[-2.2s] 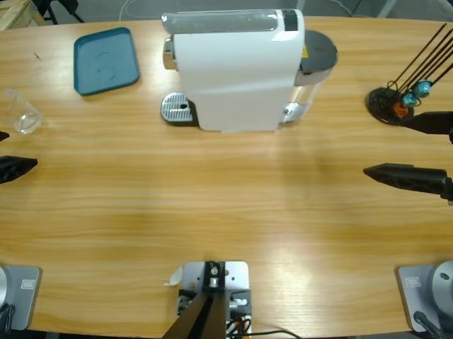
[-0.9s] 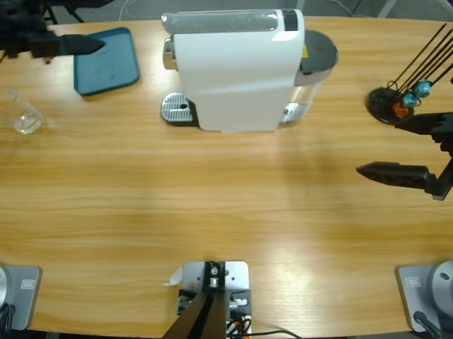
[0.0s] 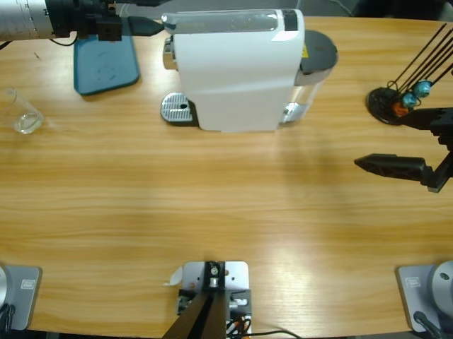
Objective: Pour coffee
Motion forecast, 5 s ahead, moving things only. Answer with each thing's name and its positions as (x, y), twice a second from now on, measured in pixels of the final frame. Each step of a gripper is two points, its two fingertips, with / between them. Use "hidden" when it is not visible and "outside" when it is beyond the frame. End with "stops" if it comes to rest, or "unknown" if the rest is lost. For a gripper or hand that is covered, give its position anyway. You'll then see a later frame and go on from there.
silver coffee machine lever: (219, 22) (237, 17) (255, 13) (273, 8) stops
blue coffee capsule: (422, 88) (422, 88) (422, 88) (422, 88) (422, 88) (422, 88) (422, 88) (422, 88) (423, 85) (443, 66) hidden
robot's left gripper: (148, 13)/outside (152, 8)/(152, 8) outside outside (39, 73)/(80, 108) (40, 70)/(81, 105) (50, 73)/(90, 110) (54, 74)/(93, 111) (60, 77)/(99, 115) (63, 78)/(101, 117) (71, 84)/(108, 124)
robot's right gripper: (379, 162)/(416, 123) (379, 162)/(416, 123) (374, 163)/(412, 125) (398, 128)/(441, 99) outside (414, 99)/(441, 101) (420, 94)/(436, 95) (426, 98)/(426, 98) (429, 94)/(429, 94) outside outside

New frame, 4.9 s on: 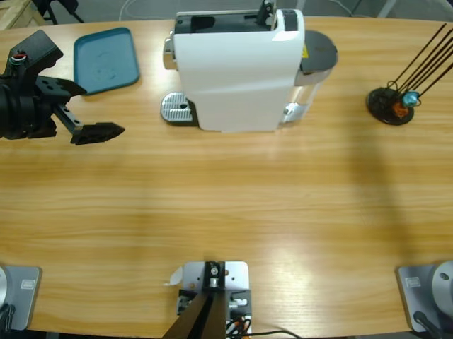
blue coffee capsule: hidden (366, 35) (183, 12) (191, 16) (188, 8) (192, 10) (196, 12) hidden hidden hidden hidden
robot's left gripper: (71, 84)/(108, 124) (46, 76)/(85, 119) (30, 78)/(69, 122) (30, 86)/(68, 131) (32, 94)/(69, 138) (32, 96)/(69, 139) (33, 99)/(70, 143) (33, 99)/(70, 143) (30, 97)/(67, 141) stops
robot's right gripper: outside (381, 41)/(381, 41) (207, 6)/(207, 6) (210, 14)/(210, 14) (207, 5)/(207, 5) (211, 7)/(211, 7) (208, 27)/outside (218, 10)/(219, 9) (257, 30)/(257, 30) outside outside

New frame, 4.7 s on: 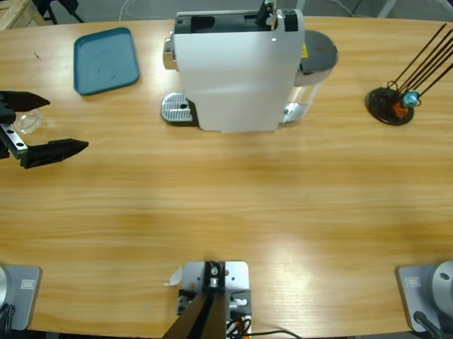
silver coffee machine lever: (273, 8) (270, 8) (260, 8) (257, 8) hidden (219, 12) (218, 14) (217, 16) (219, 21) stops
robot's left gripper: (27, 96)/(64, 140) (28, 97)/(65, 142) (28, 99)/(65, 143) (28, 100)/(65, 145) (28, 100)/(65, 145) (29, 102)/(65, 147) (30, 107)/(66, 151) (30, 109)/(66, 153) (30, 110)/(66, 153) outside outside
robot's right gripper: outside outside outside outside outside (182, 4)/(182, 4) (190, 3)/(190, 3) (191, 8)/(191, 8) (163, 19)/(220, 21) (226, 8)/outside (277, 104)/(324, 76)

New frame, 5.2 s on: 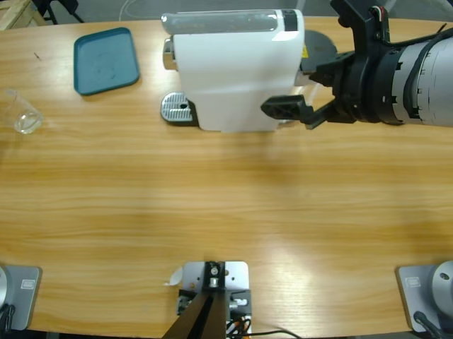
clear glass cup: (16, 111) (16, 111) (16, 111) (16, 111) (19, 111) (39, 108) (80, 96) (116, 93) (149, 91) (166, 93) (168, 90)
robot's left gripper: outside outside/(1, 102) outside/(14, 96) outside/(19, 97) (1, 98)/(1, 98) (26, 88)/(26, 88) (63, 84)/(63, 84) (111, 75)/(111, 75) (143, 75)/(143, 75) (160, 76)/(160, 76) (166, 73)/(166, 73)
robot's right gripper: (280, 107)/(327, 79) (277, 111)/(323, 83) (275, 114)/(321, 86) (272, 122)/(317, 96) (268, 122)/(312, 96) (278, 117)/(324, 90) (297, 116)/(344, 88) (314, 126)/(361, 96) stops

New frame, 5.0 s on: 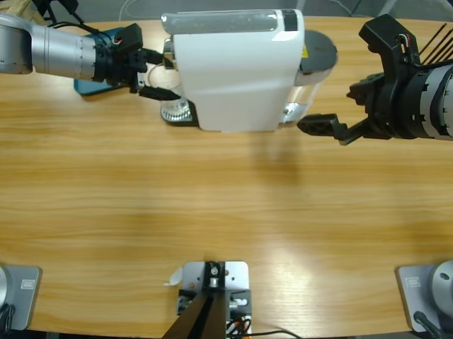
robot's left gripper: (166, 73)/(166, 73) (164, 54)/(169, 95) (151, 52)/(156, 93) (95, 67)/(102, 115) (10, 65)/(47, 99) (32, 61)/(63, 96) (37, 61)/(68, 97) (46, 69)/(75, 103) (49, 72)/(77, 106) stops
robot's right gripper: (315, 123)/(363, 96) (315, 123)/(363, 95) (316, 124)/(364, 96) (340, 51)/(355, 45) outside outside outside (299, 1)/(299, 1) (300, 7)/(300, 7) outside outside

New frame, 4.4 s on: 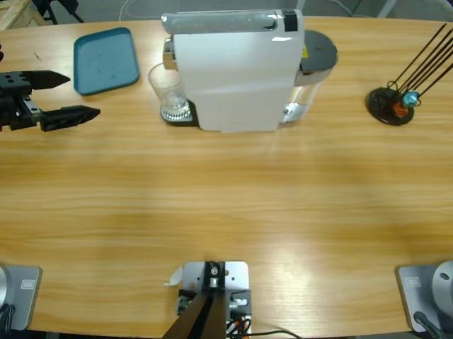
robot's left gripper: (49, 72)/(78, 107) (51, 72)/(79, 107) (52, 74)/(79, 108) (55, 76)/(82, 111) (60, 79)/(86, 114) (67, 79)/(92, 114) (69, 82)/(93, 117) (68, 81)/(92, 116) (67, 76)/(91, 112) (66, 70)/(90, 106) (66, 70)/(90, 106)
robot's right gripper: outside outside outside outside outside (320, 26)/(378, 7) (343, 141)/(381, 105) (336, 143)/(372, 107) (332, 138)/(369, 103) (331, 139)/(368, 104) (326, 133)/(364, 99)

